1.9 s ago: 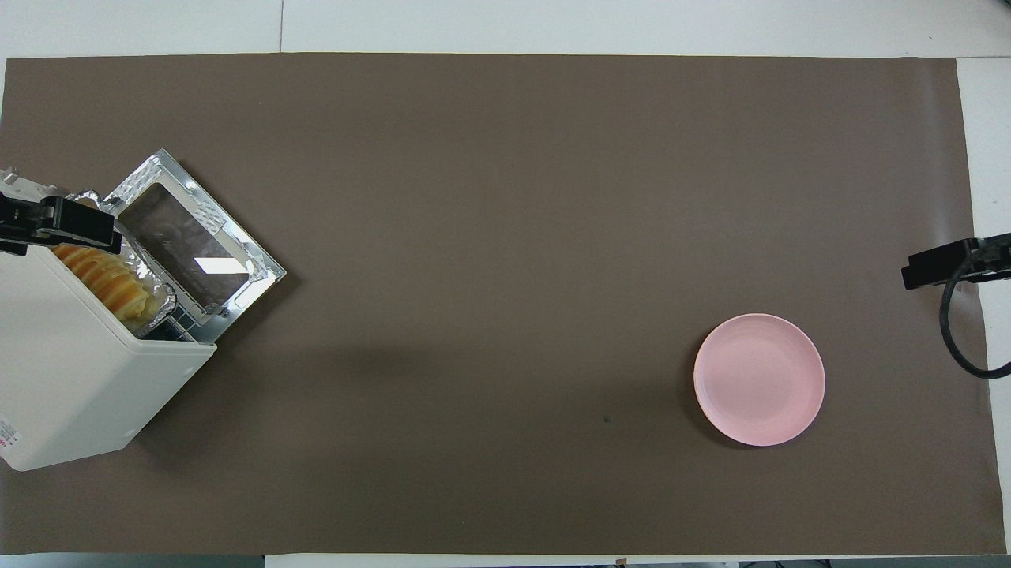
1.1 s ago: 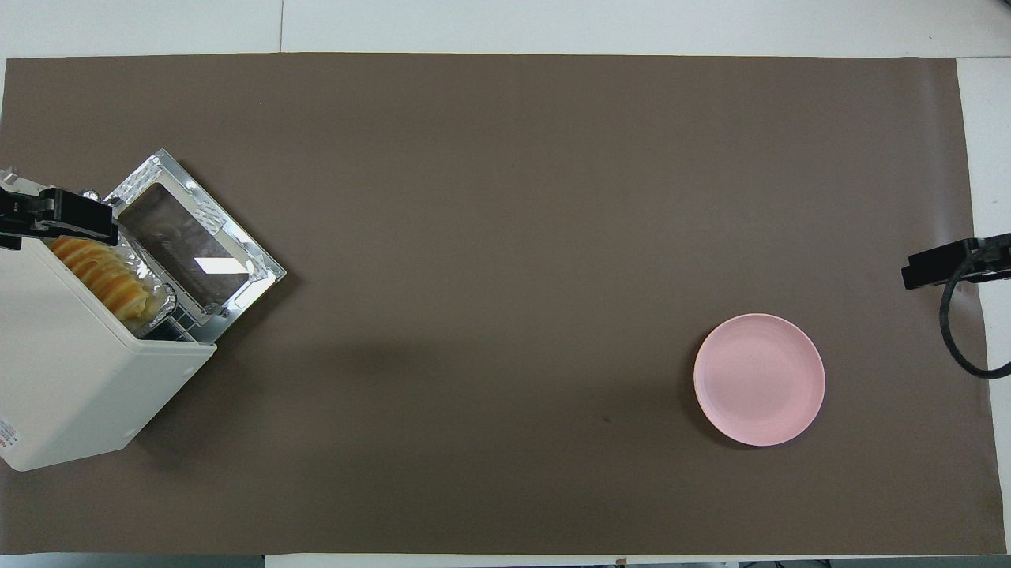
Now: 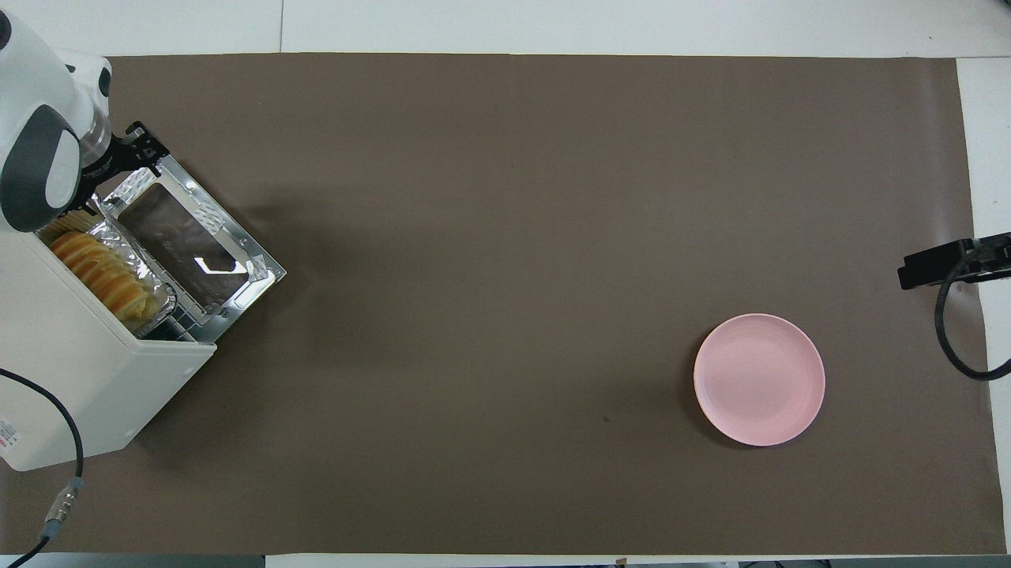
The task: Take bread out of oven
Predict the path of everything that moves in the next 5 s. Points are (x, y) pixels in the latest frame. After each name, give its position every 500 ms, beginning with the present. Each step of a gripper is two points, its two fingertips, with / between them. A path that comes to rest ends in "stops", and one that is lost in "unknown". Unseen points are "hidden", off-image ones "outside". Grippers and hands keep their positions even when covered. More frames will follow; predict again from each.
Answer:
aluminium foil tray: (104, 267) (104, 267) (126, 262) (206, 222) (327, 207) (416, 256) (425, 265) stops
golden ridged bread roll: (101, 275) (101, 275) (123, 268) (209, 223) (337, 211) (413, 248) (423, 259) stops
robot's left gripper: (147, 170)/(87, 206) (164, 200)/(110, 238) (180, 228)/(151, 250) (191, 198)/(190, 198) (390, 198)/(390, 198) (460, 258)/(460, 258) (462, 248)/(432, 244) (274, 187)/(198, 194) (170, 258)/(80, 267) (177, 271)/(88, 275) (180, 269)/(92, 273)
robot's right gripper: (1000, 268)/(908, 278) (1000, 268)/(908, 278) (1002, 268)/(910, 278) (1002, 268)/(910, 278) (1002, 268)/(910, 278) (1003, 268)/(911, 277) (1002, 268)/(910, 278) (922, 259)/(832, 267) (739, 252)/(660, 254) (561, 268)/(495, 260) (508, 257)/(449, 247)

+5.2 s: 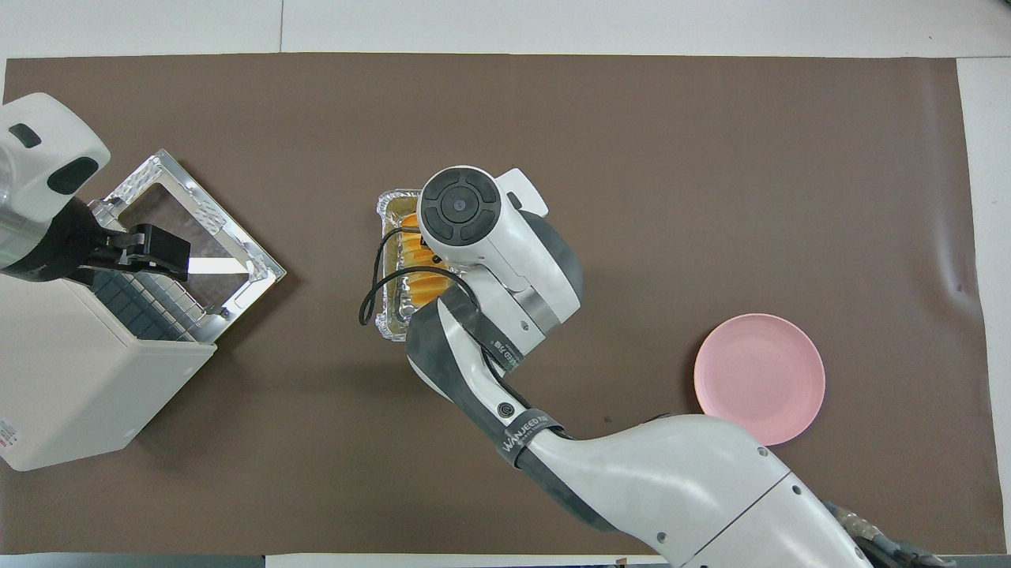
aluminium foil tray: (425, 265) (427, 265) (433, 265) (473, 242) (552, 192) (693, 157) (728, 168) stops
golden ridged bread roll: (423, 259) (425, 259) (432, 259) (473, 237) (552, 188) (685, 155) (717, 167) stops
robot's right gripper: (510, 255)/(454, 247) (511, 260)/(459, 254) (487, 258)/(475, 257) (495, 244)/(494, 244) (598, 182)/(597, 182) (734, 145)/(733, 145) (763, 161)/(762, 161) (776, 163)/(746, 165) (779, 156)/(721, 162) (761, 165)/(705, 172) (753, 164)/(704, 171)

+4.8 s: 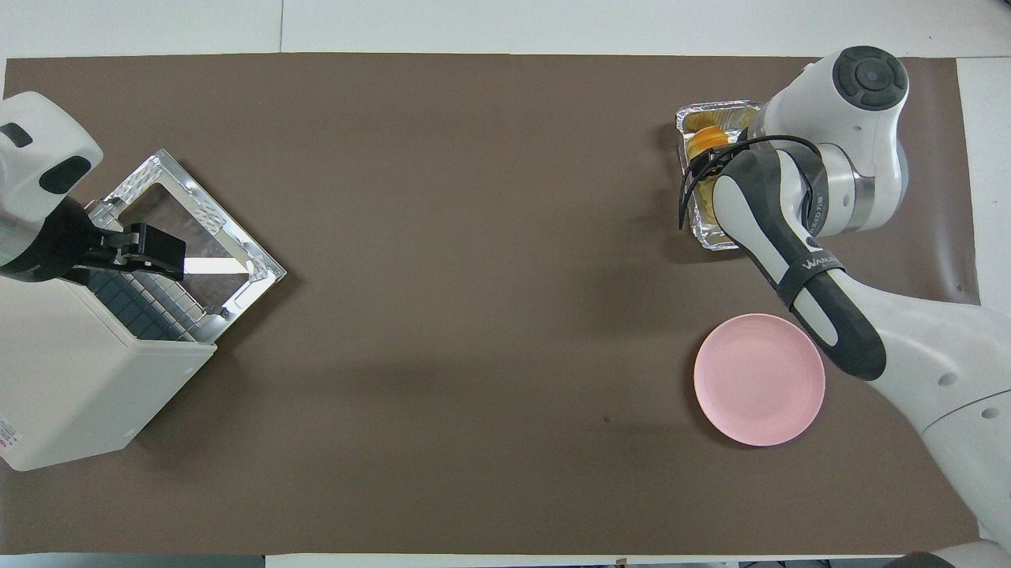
golden ridged bread roll: (717, 172) (717, 173) (723, 174) (740, 173) (780, 195) (812, 286) (795, 337) (750, 352) (740, 352) stops
robot's right gripper: (758, 166)/(703, 174) (747, 166)/(702, 172) (727, 169)/(717, 170) (741, 167)/(735, 167) (786, 187)/(779, 188) (824, 285)/(817, 286) (796, 337)/(789, 338) (753, 350)/(747, 351) (742, 348)/(736, 348) (742, 351)/(734, 352) (772, 352)/(721, 356)

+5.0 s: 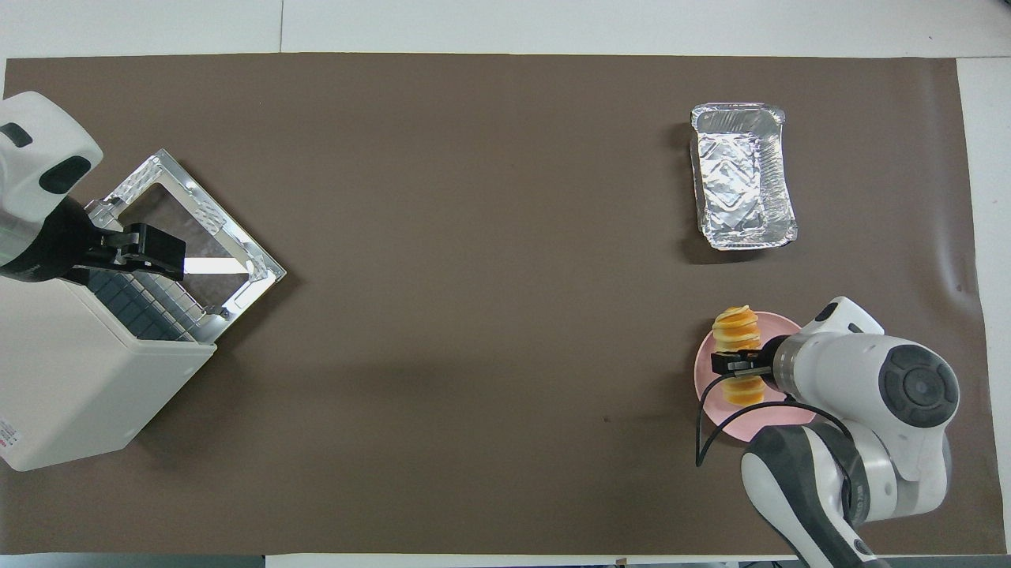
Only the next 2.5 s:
robot's right gripper: (767, 353)/(722, 357) (813, 331)/(748, 337) (902, 282)/(825, 291) (995, 271)/(909, 282) (989, 254)/(903, 267) (994, 253)/(908, 265)

